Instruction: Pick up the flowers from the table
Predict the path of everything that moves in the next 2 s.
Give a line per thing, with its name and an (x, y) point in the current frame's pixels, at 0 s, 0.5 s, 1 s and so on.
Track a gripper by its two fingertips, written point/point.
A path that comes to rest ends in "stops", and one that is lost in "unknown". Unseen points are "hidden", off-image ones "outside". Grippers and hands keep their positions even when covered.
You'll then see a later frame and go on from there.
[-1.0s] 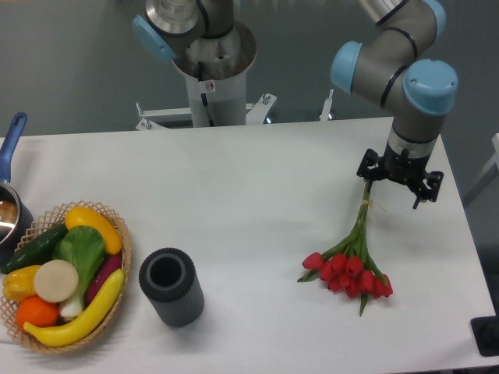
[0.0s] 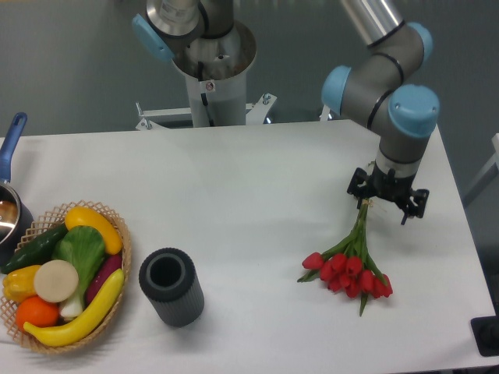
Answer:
red tulip bouquet: (352, 256) (352, 256) (349, 255) (353, 251) (370, 245)
gripper: (403, 219)/(362, 205) (383, 237)/(345, 220) (359, 232)/(345, 225) (361, 224)/(361, 224) (392, 215)/(392, 215)

